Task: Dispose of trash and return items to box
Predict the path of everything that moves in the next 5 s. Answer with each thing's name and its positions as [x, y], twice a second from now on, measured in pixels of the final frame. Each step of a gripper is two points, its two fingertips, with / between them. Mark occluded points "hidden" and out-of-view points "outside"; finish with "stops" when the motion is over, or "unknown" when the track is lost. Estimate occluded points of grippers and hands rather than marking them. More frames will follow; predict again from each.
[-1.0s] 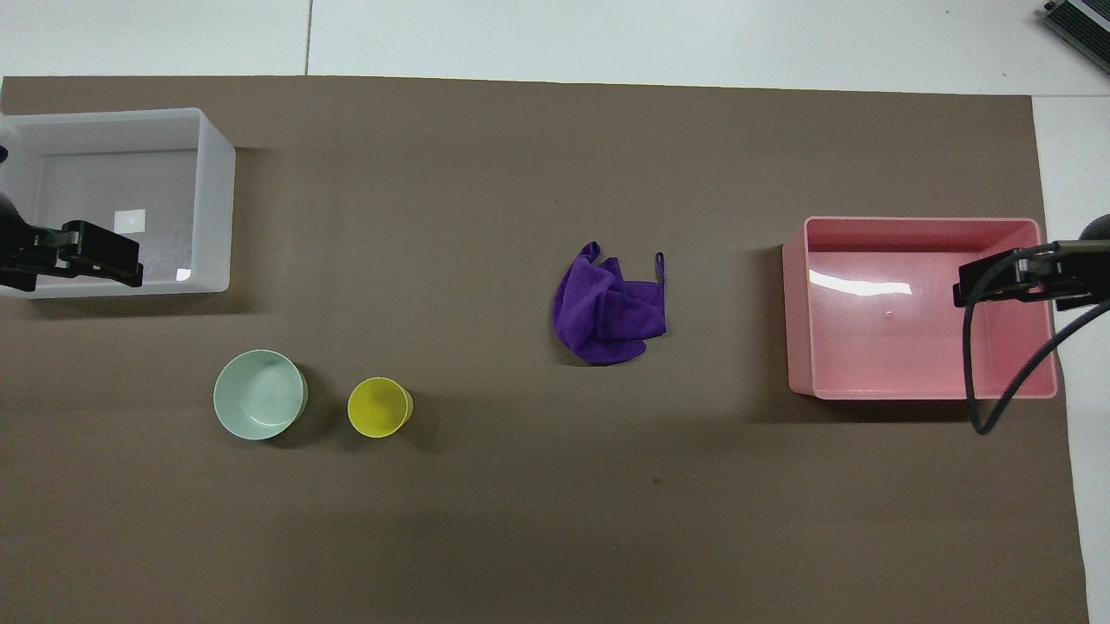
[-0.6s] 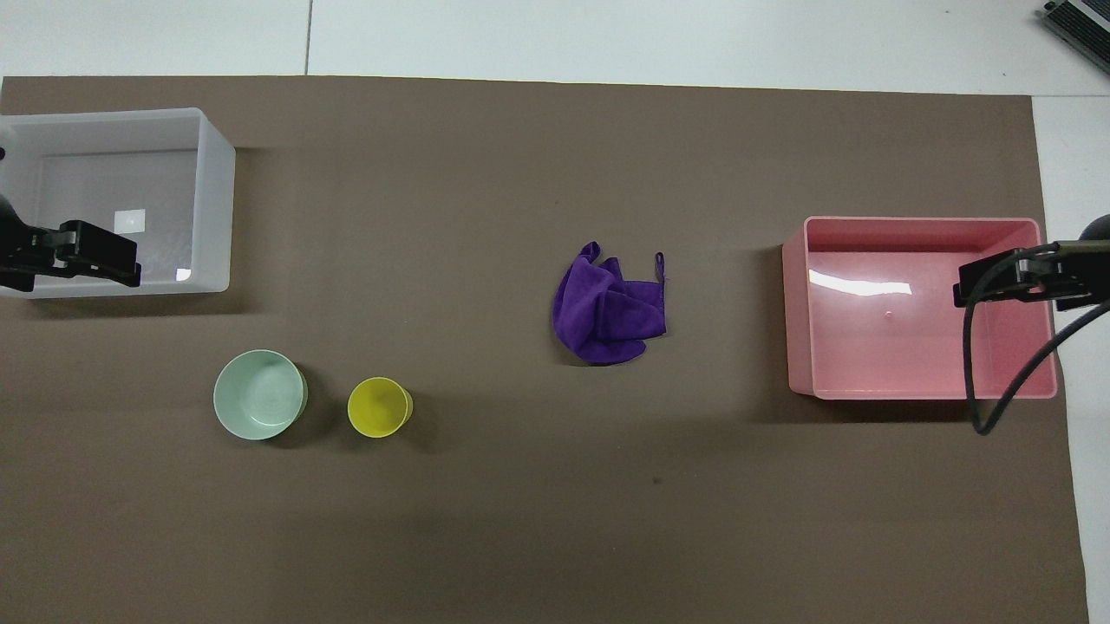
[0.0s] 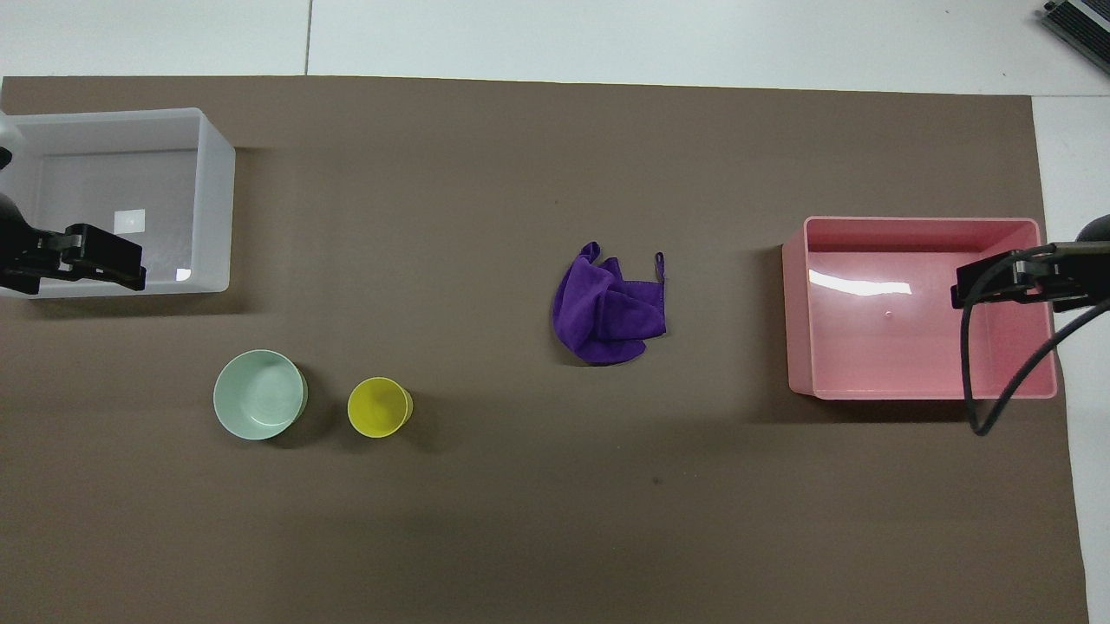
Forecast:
pale green bowl: [260, 395] [260, 395] [260, 395] [261, 395] [254, 386] [180, 328] [88, 232] [92, 185] [121, 203] stops
purple cloth: [609, 309] [609, 309] [609, 309] [609, 309] [607, 308] [607, 303] [638, 288] [745, 267] [913, 267] [961, 289] [915, 306]
robot's left gripper: [132, 276]/[33, 281] [144, 307]/[48, 312] [233, 359]/[161, 365] [255, 398]/[197, 403] [231, 393]/[227, 394] [153, 346]/[150, 347] [21, 228]/[18, 229] [60, 198]/[57, 198] [90, 209]/[71, 216] [81, 179]/[16, 201] [234, 262]/[158, 272]
robot's right gripper: [1056, 300]/[959, 297] [1004, 290]/[913, 289] [786, 272]/[709, 268] [652, 272]/[588, 266] [614, 288]/[554, 285] [600, 292]/[578, 291] [621, 271]/[618, 271] [752, 245]/[748, 243] [946, 239]/[941, 239] [981, 281]/[977, 281] [925, 286]/[914, 286]

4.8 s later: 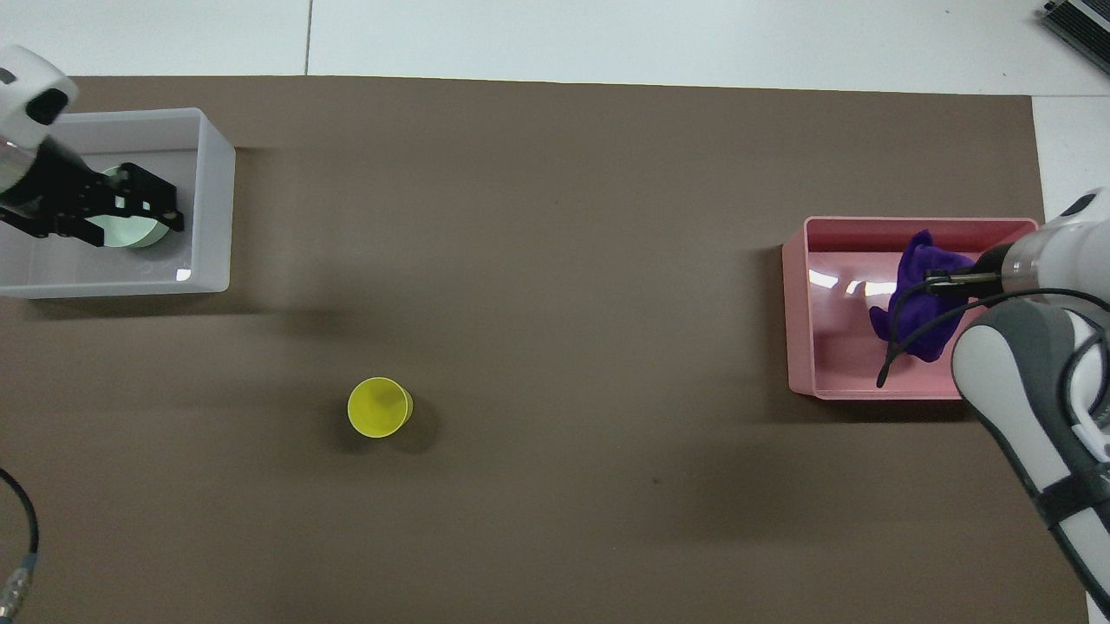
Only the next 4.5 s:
yellow cup: [380, 407] [380, 407] [380, 407] [351, 393] [241, 337] [64, 240] [99, 209] [114, 206] stops
purple cloth: [924, 300] [895, 319] stops
robot's left gripper: [171, 218]/[96, 233] [319, 350]/[249, 356] [383, 410]/[323, 412] [356, 397]/[346, 397] [208, 341]/[206, 341] [13, 242]/[11, 242] [71, 208]/[70, 208] [81, 189]/[47, 199] [47, 195]/outside [76, 242]/outside
robot's right gripper: [937, 284]/[933, 284] [936, 287]/[891, 287] [962, 260]/[889, 256] [972, 263]/[891, 250] [1049, 289]/[954, 272] [1078, 306]/[982, 288] stops

